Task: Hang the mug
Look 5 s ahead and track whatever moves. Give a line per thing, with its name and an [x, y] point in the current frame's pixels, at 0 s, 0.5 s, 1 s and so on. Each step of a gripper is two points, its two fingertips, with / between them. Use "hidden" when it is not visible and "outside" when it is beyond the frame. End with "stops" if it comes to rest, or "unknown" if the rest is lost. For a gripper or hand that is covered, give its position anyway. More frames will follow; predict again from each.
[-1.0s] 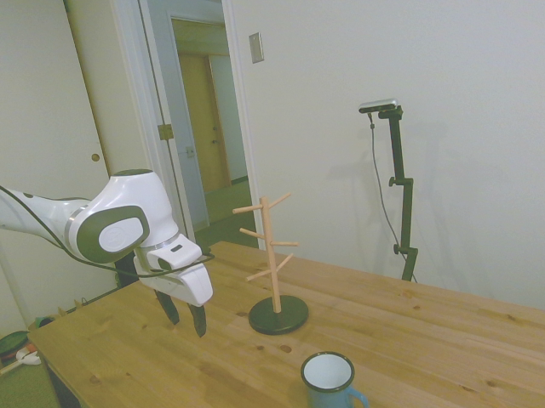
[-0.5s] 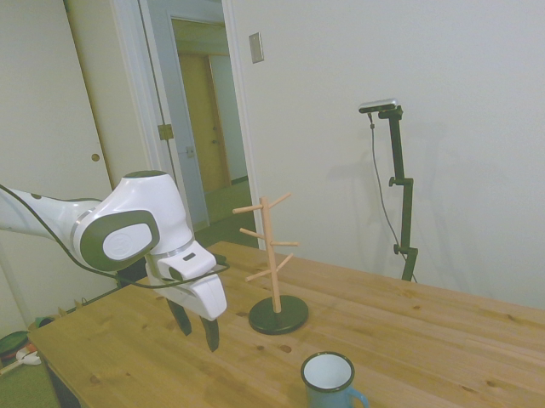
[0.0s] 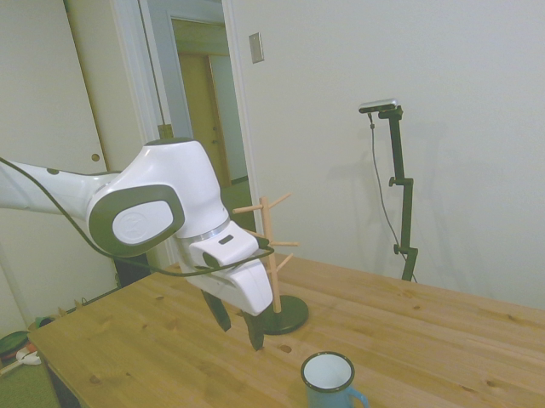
blue enamel mug: [330, 388] [330, 388] [330, 388] [330, 388] [330, 388] [330, 388] [331, 388] [335, 392] [324, 382] [269, 329] [228, 303]
gripper: [257, 347]/[228, 329] [290, 342]/[259, 325] [307, 355]/[275, 335] [316, 361]/[284, 341] [316, 377]/[284, 357] [320, 390]/[288, 367] [328, 395]/[306, 378] [320, 384]/[316, 381] [316, 382]/[316, 382] [261, 327]/[261, 327] [209, 298]/[209, 298]

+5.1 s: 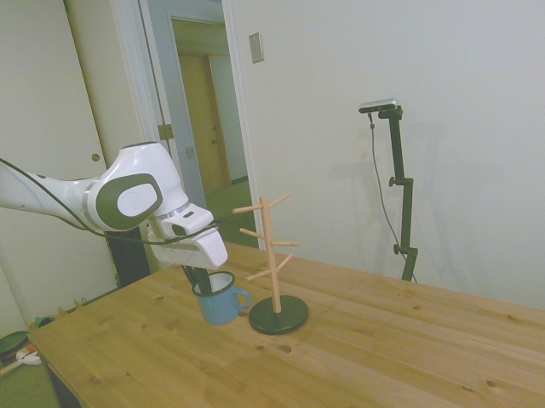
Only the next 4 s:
blue enamel mug: [220, 298] [220, 287] [227, 281] [228, 280] [229, 278] [230, 276] [233, 274] [244, 276] [274, 295]
gripper: [208, 296]/[208, 296] [209, 285]/[209, 285] [216, 280]/[216, 280] [219, 275]/[219, 275] [218, 274]/[218, 274] [220, 274]/[220, 274] [222, 272]/[222, 272] [229, 270]/[229, 270] [231, 269]/[231, 269]

